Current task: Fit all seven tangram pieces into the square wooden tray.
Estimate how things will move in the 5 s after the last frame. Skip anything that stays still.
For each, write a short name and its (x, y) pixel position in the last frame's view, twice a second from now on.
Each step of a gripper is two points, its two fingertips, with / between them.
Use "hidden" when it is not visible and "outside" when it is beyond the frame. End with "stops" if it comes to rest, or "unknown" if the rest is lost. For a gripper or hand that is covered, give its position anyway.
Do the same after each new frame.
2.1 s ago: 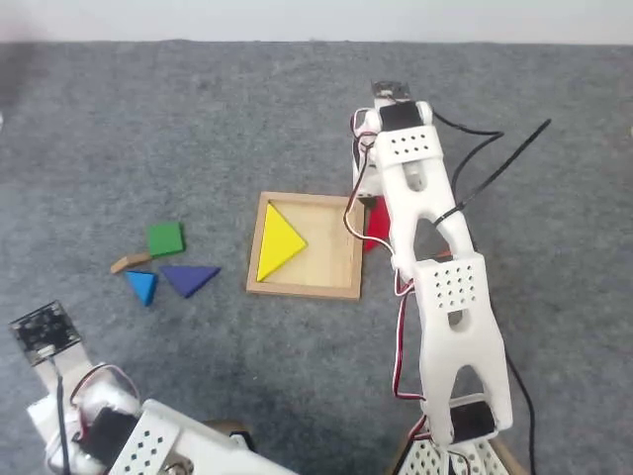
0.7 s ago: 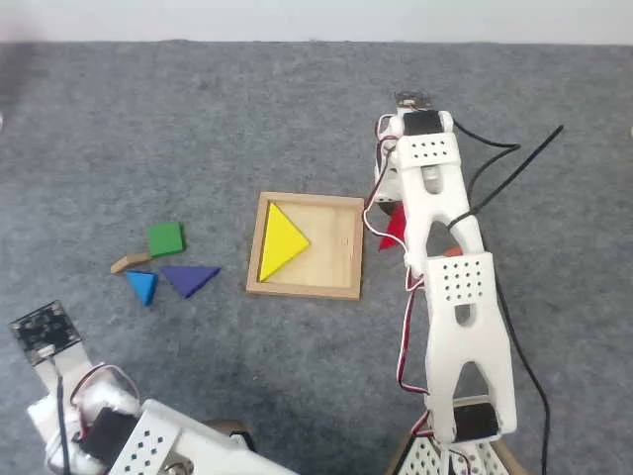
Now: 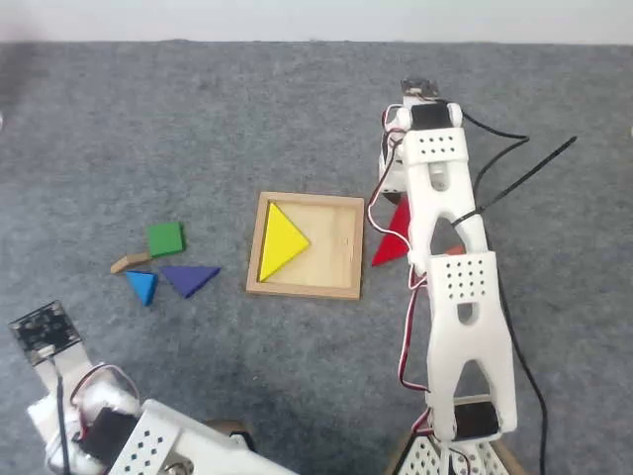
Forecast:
large red triangle: (400, 236) (400, 236) (400, 236) (402, 236) (404, 233) (406, 227) (409, 220) (405, 214) (379, 209) (352, 204) (312, 209)
right gripper: (397, 204)/(431, 206) (380, 240)/(438, 235) (377, 231)/(432, 238) (383, 239)/(432, 251) (384, 239)/(427, 245) (387, 234)/(428, 236) (390, 229)/(429, 226) (387, 224)/(425, 216) (362, 219)/(398, 210) (336, 214)/(371, 204) (300, 220)/(325, 198)

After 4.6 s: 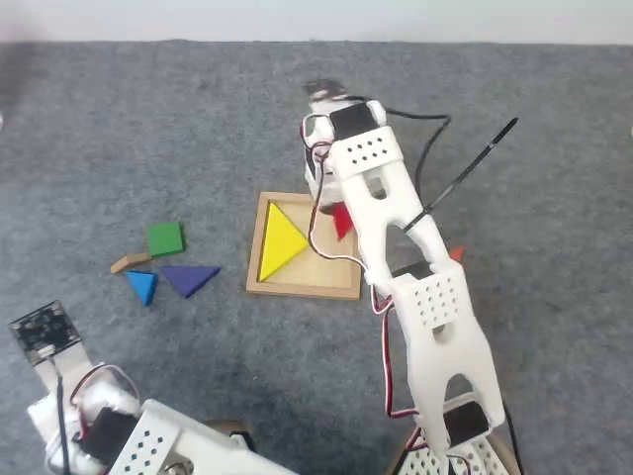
large red triangle: (347, 203) (303, 210) (292, 211) (298, 220) (299, 223) (301, 224) (303, 226) (310, 226) (322, 222) stops
large yellow triangle: (281, 241) (281, 241) (281, 241) (281, 241) (281, 241) (281, 241) (281, 241) (282, 238) (284, 229) stops
right gripper: (330, 213)/(366, 203) (292, 222)/(315, 197) (284, 223)/(301, 193) (284, 211)/(311, 198) (282, 209)/(315, 201) (287, 210)/(319, 203) (293, 213)/(324, 204) (311, 208)/(341, 201) (346, 195)/(374, 191) (325, 205)/(347, 200) (318, 221)/(334, 215)

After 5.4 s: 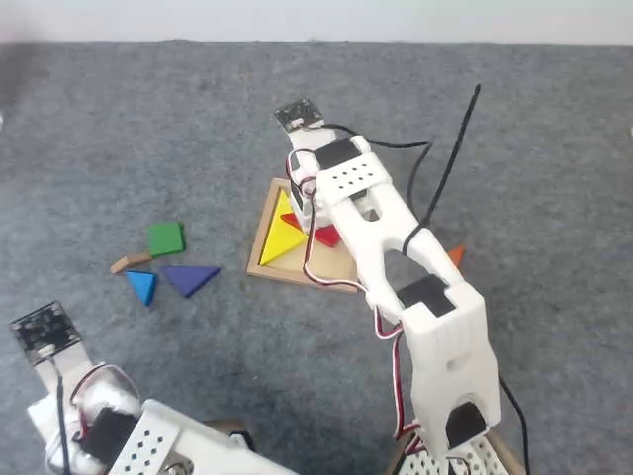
large red triangle: (322, 222) (322, 216) (320, 208) stops
orange parallelogram: (446, 270) (446, 270) (446, 270) (446, 270) (446, 270) (446, 270) (444, 271) (442, 272) (436, 265) (414, 250) (379, 243)
right gripper: (318, 226)/(332, 221) (319, 220)/(333, 215) (330, 205)/(344, 201) (357, 193)/(373, 190) (398, 238)/(421, 236) (438, 283)/(468, 281) (430, 278)/(466, 276) (427, 274)/(461, 273) (425, 261)/(451, 262) (404, 241)/(429, 244) (369, 233)/(394, 240)

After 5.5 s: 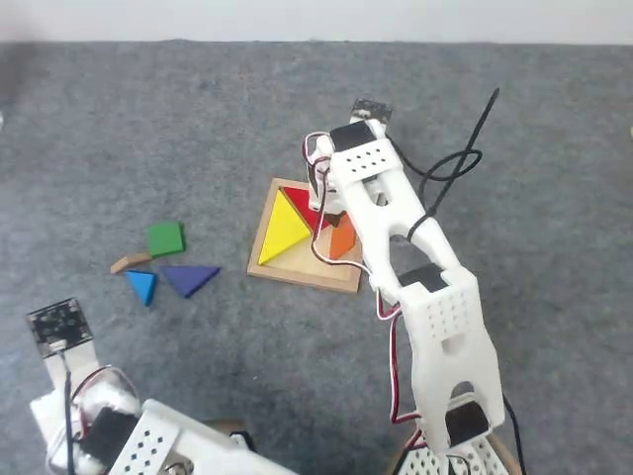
left gripper: (89, 396)/(103, 391) (89, 396)/(103, 391) (89, 396)/(103, 391) (87, 384)/(104, 380) (87, 319)/(124, 317) (97, 265)/(134, 268) (102, 250)/(134, 261) (96, 243)/(124, 258) (84, 235)/(111, 250) (93, 250)/(117, 276) (109, 254)/(126, 273)
right gripper: (334, 225)/(359, 235) (353, 225)/(396, 239) (371, 225)/(433, 244) (396, 184)/(454, 203) (416, 224)/(473, 231) (456, 308)/(508, 316) (460, 321)/(526, 323) (457, 314)/(533, 314) (456, 307)/(536, 309) stops

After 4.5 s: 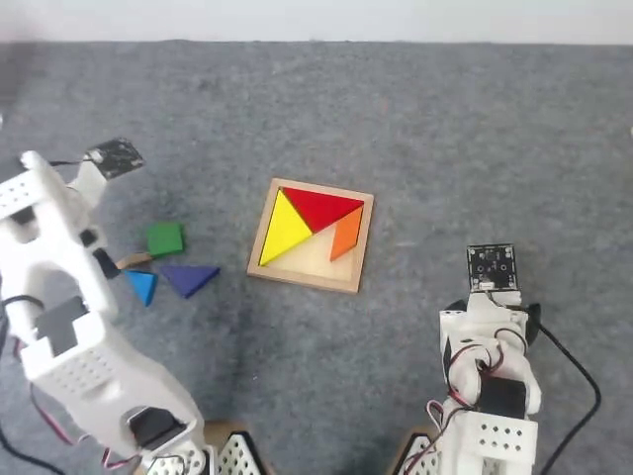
small brown triangle: (131, 262) (130, 263) (129, 263) (135, 246) (201, 224) hidden hidden hidden hidden hidden hidden
small blue triangle: (142, 286) (148, 279) (154, 272) (154, 272) (154, 272) hidden (154, 272) stops
left gripper: (93, 250)/(117, 276) (109, 254)/(126, 273) (125, 257)/(136, 270) (130, 238)/(142, 249) (205, 221)/(222, 227) (249, 246)/(264, 250) (285, 248)/(299, 250) (302, 252)/(316, 254) (305, 252)/(319, 254) (314, 257)/(327, 260) (328, 267)/(341, 273)

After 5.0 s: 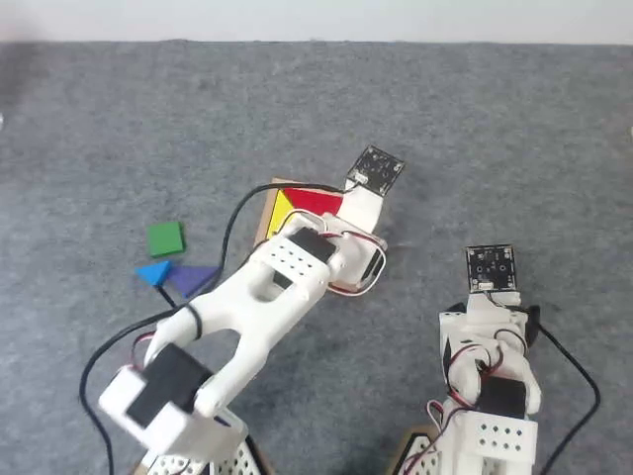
left gripper: (328, 267)/(341, 273) (315, 260)/(328, 265) (286, 240)/(299, 245) (292, 246)/(302, 257) (307, 249)/(317, 261) (307, 244)/(317, 256) (306, 243)/(317, 255) (304, 245)/(316, 259) (302, 247)/(314, 263) stops

